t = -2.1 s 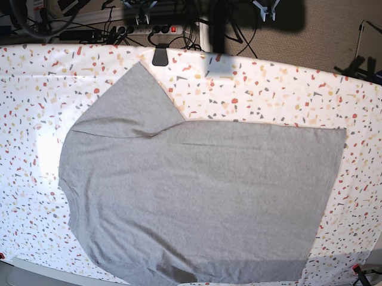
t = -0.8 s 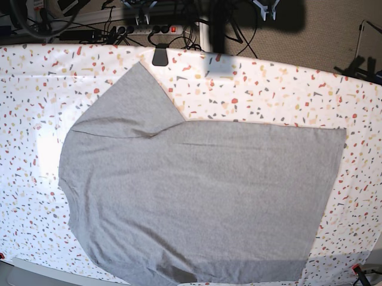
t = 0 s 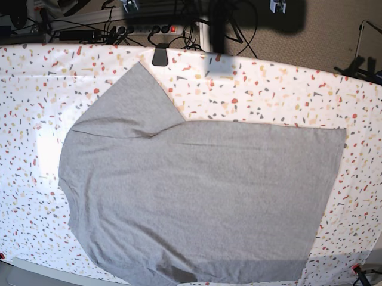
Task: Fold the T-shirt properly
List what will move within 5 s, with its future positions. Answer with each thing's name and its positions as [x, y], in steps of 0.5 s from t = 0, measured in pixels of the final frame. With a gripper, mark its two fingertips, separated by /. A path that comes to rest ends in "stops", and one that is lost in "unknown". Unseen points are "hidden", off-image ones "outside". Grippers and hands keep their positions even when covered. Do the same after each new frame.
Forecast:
robot's left gripper: outside [288, 8]/[286, 7] [314, 62]/[308, 57] [324, 111]/[317, 102] [332, 133]/[328, 124] [333, 139]/[329, 130] [337, 136]/[332, 128] [349, 136]/[343, 128] [340, 135]/[335, 127] [334, 134]/[330, 128] [331, 133]/[331, 132]
robot's right gripper: outside outside [98, 43]/[86, 52] [82, 56]/[71, 66] [80, 58]/[69, 67] [78, 58]/[67, 66] [78, 58]/[67, 66] [76, 67]/[64, 75] [76, 67]/[64, 75] [76, 67]/[64, 75] [77, 70]/[66, 81]

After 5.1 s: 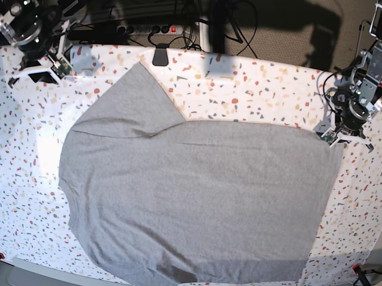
grey T-shirt: [192, 191] [195, 191] [196, 191] [196, 190] [196, 189] [196, 188] [193, 175] [188, 161] [188, 176] [186, 181] [186, 184]
robot's left gripper: [334, 137]/[334, 136] [340, 136]/[340, 135] [340, 136]/[340, 135] [341, 136]/[340, 135] [341, 136]/[340, 135] [346, 140]/[345, 139] [343, 115]/[343, 114] [347, 126]/[347, 125] [347, 153]/[346, 153] [335, 164]/[335, 164] [328, 169]/[327, 168]
robot's right gripper: [76, 71]/[66, 82] [102, 85]/[94, 102] [115, 79]/[111, 96] [114, 83]/[112, 97] [115, 89]/[115, 90] [109, 98]/[109, 99] [95, 66]/[94, 67] [83, 75]/[83, 76] [88, 113]/[87, 114] [91, 145]/[90, 146] [85, 157]/[84, 157]

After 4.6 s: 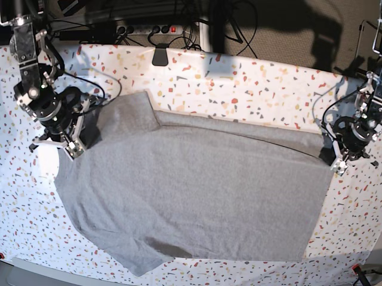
grey T-shirt: [186, 182] [186, 184] [186, 184] [186, 184] [186, 184] [186, 184] [186, 184] [186, 184] [186, 184] [189, 176] [195, 158]
robot's left gripper: [334, 164]/[333, 164] [329, 173]/[328, 173] [334, 182]/[325, 175] [334, 170]/[327, 160] [332, 142]/[326, 132] [333, 151]/[327, 141] [330, 146]/[330, 145] [330, 145]/[329, 144] [330, 145]/[330, 144] [333, 144]/[333, 143] [350, 115]/[349, 114]
robot's right gripper: [88, 148]/[88, 148] [85, 157]/[84, 157] [90, 154]/[77, 163] [72, 151]/[60, 162] [84, 121]/[73, 134] [91, 116]/[79, 129] [90, 108]/[79, 120] [91, 91]/[81, 103] [98, 95]/[90, 107] [84, 100]/[84, 100] [90, 73]/[90, 74]

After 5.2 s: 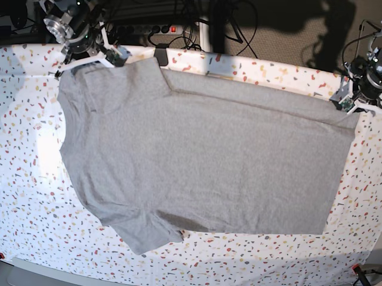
robot's left gripper: [351, 104]/[350, 103] [355, 96]/[355, 95] [375, 116]/[370, 104] [369, 172]/[359, 165] [347, 203]/[339, 203] [346, 187]/[338, 187] [338, 173]/[337, 173] [339, 178]/[338, 178] stops
robot's right gripper: [93, 60]/[92, 61] [90, 55]/[90, 56] [97, 56]/[86, 71] [119, 105]/[102, 116] [140, 143]/[125, 150] [141, 136]/[126, 144] [143, 145]/[126, 153] [140, 175]/[124, 182] [113, 201]/[98, 204] [82, 180]/[69, 180] [87, 172]/[74, 173]

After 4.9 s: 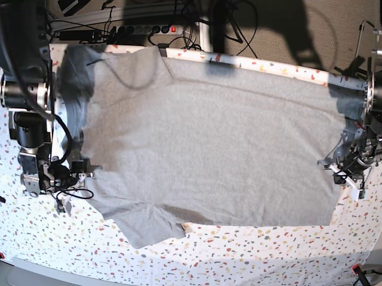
grey T-shirt: [201, 143] [201, 143] [200, 144] [202, 146] [204, 135] [204, 118] [204, 116] stops
robot's left gripper: [337, 180]/[336, 180] [337, 180]/[336, 180] [330, 189]/[329, 189] [341, 203]/[340, 203] [355, 195]/[354, 195] [371, 165]/[370, 164] [370, 148]/[369, 148] [374, 149]/[373, 148] outside/[370, 149] outside/[370, 151] outside/[369, 157]
robot's right gripper: [86, 174]/[73, 175] [83, 175]/[82, 175] [89, 179]/[88, 179] [94, 191]/[93, 191] [79, 165]/[78, 165] [78, 130]/[76, 131] [94, 104]/[92, 105] [94, 99]/[92, 99] [105, 130]/[83, 136] [130, 175]/[110, 178] [144, 180]/[126, 183]

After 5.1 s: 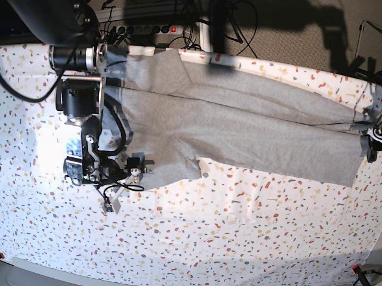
grey T-shirt: [207, 115] [207, 115] [209, 114] [216, 111] [216, 111] [216, 111] [215, 111] [210, 111] [219, 112] [238, 115] [239, 116]
robot's left gripper: outside/[369, 159] [381, 164]/[368, 163] [381, 165]/[368, 165] [381, 165]/[368, 165] [381, 165]/[368, 165] [381, 156]/[368, 155] [361, 147]/[350, 148] [341, 141]/[340, 141] [372, 155]/[371, 156] [377, 158]/[376, 159] [369, 150]/[359, 150]
robot's right gripper: [144, 179]/[126, 182] [141, 174]/[140, 175] [168, 176]/[167, 176] [221, 115]/[220, 116] [232, 95]/[231, 96] [235, 82]/[225, 95] [231, 87]/[221, 100] [218, 96]/[207, 107] [161, 129]/[148, 137] [153, 135]/[140, 143] [153, 134]/[140, 142]

